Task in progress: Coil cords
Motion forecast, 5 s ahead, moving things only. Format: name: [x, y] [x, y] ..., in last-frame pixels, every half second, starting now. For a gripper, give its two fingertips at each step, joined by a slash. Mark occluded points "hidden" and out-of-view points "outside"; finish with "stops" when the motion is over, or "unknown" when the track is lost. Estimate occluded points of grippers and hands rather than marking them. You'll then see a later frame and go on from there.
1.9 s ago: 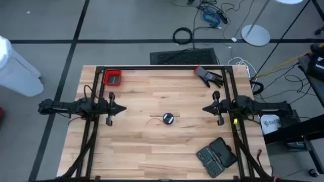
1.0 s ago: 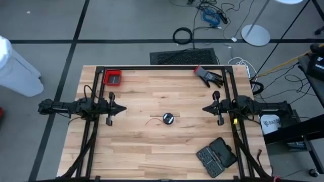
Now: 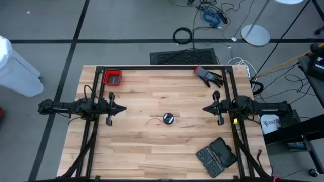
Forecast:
robot's left gripper: [127, 109]/[127, 109] [127, 109]/[127, 109] [127, 109]/[127, 109] [127, 109]/[127, 109] [127, 109]/[127, 109] [127, 109]/[127, 109] [127, 109]/[127, 109] [126, 108]/[126, 109] [120, 97]/[120, 97] [131, 102]/[131, 102] [139, 104]/[139, 105]
robot's right gripper: [202, 109]/[202, 109] [202, 109]/[202, 109] [202, 109]/[202, 109] [202, 109]/[202, 109] [204, 106]/[204, 106] [209, 95]/[209, 95] [189, 98]/[189, 98] [181, 101]/[181, 101] [173, 104]/[173, 104] [171, 115]/[170, 112] [172, 122]/[172, 114]

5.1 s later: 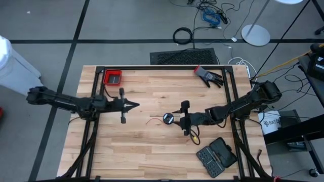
black spool of red wire: [169, 119] [169, 119] [169, 119] [169, 119] [168, 118] [167, 118] [167, 117] [165, 117] [163, 117] stops
robot's left gripper: [140, 105]/[140, 106] [145, 107]/[145, 108] [146, 108]/[146, 109] [146, 108]/[146, 108] [146, 108]/[147, 108] [146, 108]/[147, 108] [146, 108]/[147, 108] [147, 108]/[147, 108] [148, 111]/[148, 113] [148, 113]/[148, 118] [150, 117]/[150, 121]
robot's right gripper: [173, 121]/[172, 113] [176, 121]/[175, 111] [177, 122]/[175, 114] [174, 121]/[171, 114] [172, 119]/[169, 114] [172, 117]/[171, 115] [172, 116]/[171, 115] [169, 116]/[169, 116] [168, 115]/[168, 115] stops

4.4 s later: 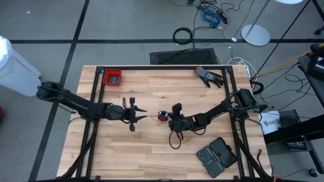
robot's left gripper: [147, 112]/[147, 117] [150, 117]/[150, 122] [153, 117]/[153, 122] [155, 116]/[155, 121] [155, 114]/[155, 119] [155, 114]/[155, 116] stops

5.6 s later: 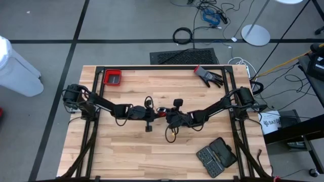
black spool of red wire: [161, 112] [161, 108] [160, 106] [160, 105] [161, 107] [161, 109] [162, 110] stops
robot's right gripper: [166, 108]/[166, 108] [167, 106]/[167, 106] [167, 103]/[167, 103] [165, 104]/[165, 104] [165, 104]/[165, 104] [167, 107]/[167, 107] [167, 108]/[167, 108] [168, 110]/[168, 110] [167, 113]/[168, 110] [170, 114]/[170, 109] [168, 107]/[169, 103]

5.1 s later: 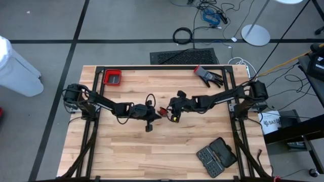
black spool of red wire: [163, 112] [162, 112] [162, 112] [162, 113] [162, 113] [161, 114] [161, 111] [160, 107] [161, 106] [167, 108] [169, 106]
robot's left gripper: [161, 117]/[161, 117] [161, 117]/[161, 118] [161, 117]/[161, 118] [161, 117]/[161, 118] [161, 117]/[161, 118] [161, 117]/[161, 117] [161, 117]/[161, 118] [163, 118]/[163, 118] [161, 115]/[161, 115] [158, 110]/[158, 110] [160, 109]/[160, 109]
robot's right gripper: [168, 109]/[169, 105] [166, 110]/[168, 106] [165, 111]/[167, 107] [165, 112]/[166, 108] [166, 113]/[167, 109] [166, 113]/[166, 111] [165, 111]/[165, 111] [164, 105]/[164, 105] [167, 105]/[167, 105] [172, 106]/[172, 106] [174, 104]/[174, 104]

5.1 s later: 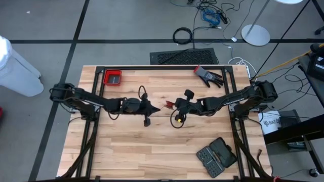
black spool of red wire: [170, 105] [170, 102] [167, 100] [165, 99] [167, 100] [171, 102] [173, 103] [174, 104] [174, 104] [171, 101] [169, 99]
robot's left gripper: [160, 110]/[160, 110] [163, 112]/[163, 112] [168, 118]/[168, 118] [170, 120]/[170, 120] [166, 118]/[166, 118] [164, 115]/[164, 115] [160, 108]/[160, 108] [159, 105]/[159, 105] [160, 105]/[160, 105] [162, 109]/[162, 109] [162, 111]/[162, 111]
robot's right gripper: [175, 104]/[175, 104] [175, 101]/[175, 101] [172, 98]/[172, 98] [170, 98]/[170, 98] [172, 98]/[172, 98] [177, 100]/[177, 100] [180, 102]/[180, 102] [180, 103]/[180, 103] [180, 104]/[180, 104] [177, 100]/[177, 100] [174, 98]/[174, 98]

